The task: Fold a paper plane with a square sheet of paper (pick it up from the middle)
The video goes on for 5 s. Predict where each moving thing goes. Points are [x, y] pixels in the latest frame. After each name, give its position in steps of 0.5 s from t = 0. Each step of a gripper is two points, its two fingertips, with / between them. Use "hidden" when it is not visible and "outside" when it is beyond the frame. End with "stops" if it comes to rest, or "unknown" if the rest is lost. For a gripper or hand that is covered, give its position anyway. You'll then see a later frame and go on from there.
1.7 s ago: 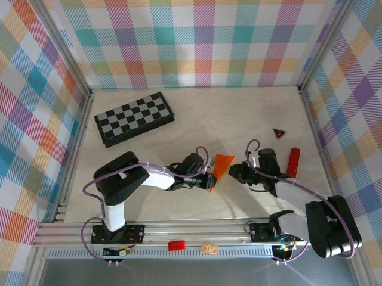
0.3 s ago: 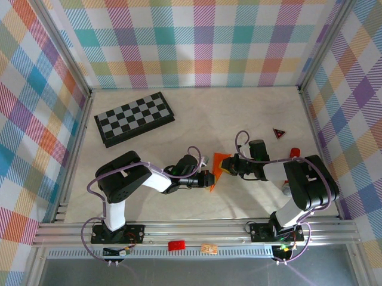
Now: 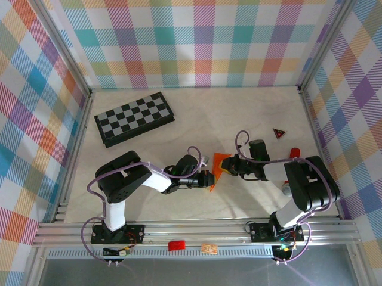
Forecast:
robot's left gripper: [215, 180]/[215, 180] [215, 180]/[215, 180] [215, 179]/[215, 179] [214, 179]/[215, 179] [214, 179]/[214, 179] [214, 179]/[214, 179] [214, 179]/[214, 179] [214, 179]/[214, 179] [210, 180]/[212, 180] [205, 176]/[207, 176] [213, 172]/[214, 172]

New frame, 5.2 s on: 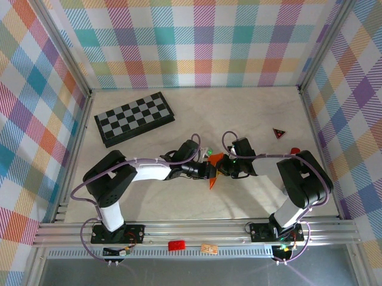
robot's left gripper: [216, 174]/[217, 174] [215, 179]/[216, 179] [213, 183]/[214, 183] [212, 187]/[213, 187] [210, 193]/[211, 193] [215, 175]/[215, 175] [213, 178]/[213, 178] [211, 183]/[211, 183] [210, 190]/[210, 190] [211, 192]/[211, 192] [213, 196]/[213, 196]

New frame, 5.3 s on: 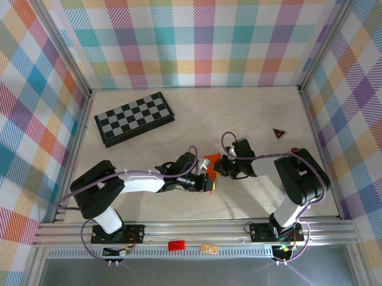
robot's left gripper: [213, 187]/[214, 187] [213, 177]/[213, 177] [213, 178]/[213, 178] [208, 184]/[208, 184] [207, 184]/[207, 184] [207, 184]/[207, 184] [207, 184]/[207, 184] [207, 184]/[207, 184] [212, 181]/[212, 181] [209, 188]/[209, 188] [204, 195]/[204, 195]
robot's right gripper: [214, 170]/[214, 170] [214, 170]/[214, 170] [214, 171]/[215, 171] [220, 165]/[220, 166] [214, 176]/[214, 176] [223, 166]/[224, 166] [230, 156]/[230, 156] [219, 171]/[219, 171] stops

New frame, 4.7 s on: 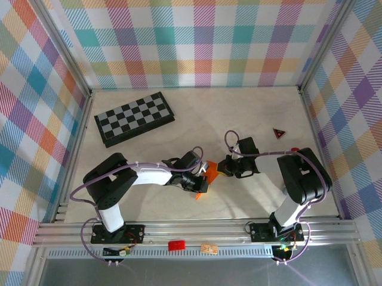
orange folded paper: [208, 176] [208, 176] [208, 176] [208, 176] [208, 177] [208, 177] [209, 173] [211, 168] [206, 168] [203, 168] [203, 170]
robot's left gripper: [207, 191]/[207, 191] [202, 197]/[202, 197] [201, 198]/[202, 198] [200, 201]/[200, 201] [194, 181]/[196, 181] [201, 174]/[203, 174] [206, 174]/[207, 174] [207, 165]/[208, 165] [199, 162]/[199, 162] [202, 165]/[203, 165] [201, 166]/[201, 166]
robot's right gripper: [218, 171]/[218, 171] [218, 171]/[218, 171] [218, 171]/[218, 171] [218, 171]/[218, 171] [217, 170]/[218, 171] [217, 171]/[218, 171] [217, 171]/[218, 171] [216, 161]/[222, 163] [214, 164]/[219, 168] [209, 170]/[211, 171] [209, 166]/[214, 169]

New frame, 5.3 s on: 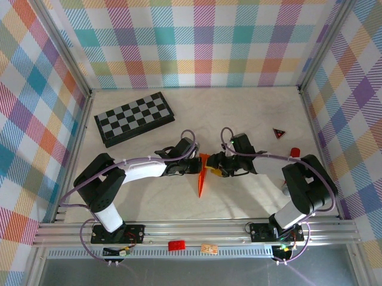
robot's left gripper: [200, 167]/[200, 167] [198, 165]/[200, 165] [196, 161]/[201, 162] [201, 172]/[207, 173] [200, 174]/[206, 175] [199, 176]/[205, 177] [201, 175]/[207, 177] [200, 177]/[205, 178] [200, 177]/[204, 178] [200, 177]/[202, 178] [189, 172]/[190, 172]
robot's right gripper: [206, 167]/[212, 171] [209, 172]/[211, 174] [209, 173]/[210, 173] [209, 172]/[210, 173] [209, 172]/[210, 173] [209, 172]/[210, 173] [209, 172]/[210, 173] [209, 172]/[210, 173] [209, 172]/[210, 173] [208, 170]/[211, 172] [215, 164]/[221, 168]

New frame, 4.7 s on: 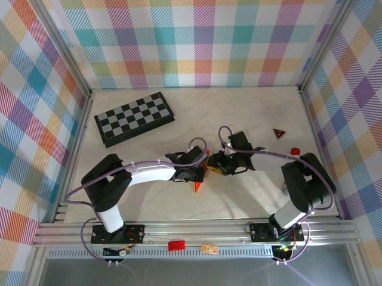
orange folded paper: [201, 169] [193, 168] [186, 167] stops
robot's left gripper: [199, 175]/[200, 175] [185, 172]/[186, 172] [183, 173]/[185, 173] [181, 173]/[185, 174] [178, 173]/[186, 174] [179, 175]/[188, 175] [182, 168]/[192, 167] [155, 155]/[170, 152] [115, 150]/[135, 144] [115, 146]/[135, 143] [117, 145]/[137, 142]
robot's right gripper: [208, 166]/[213, 169] [216, 165]/[223, 169] [216, 165]/[223, 169] [216, 165]/[223, 169] [216, 165]/[223, 170] [216, 165]/[223, 170] [218, 164]/[225, 168] [240, 148]/[256, 152] [256, 146]/[273, 146] [254, 141]/[270, 139] [253, 138]/[273, 137]

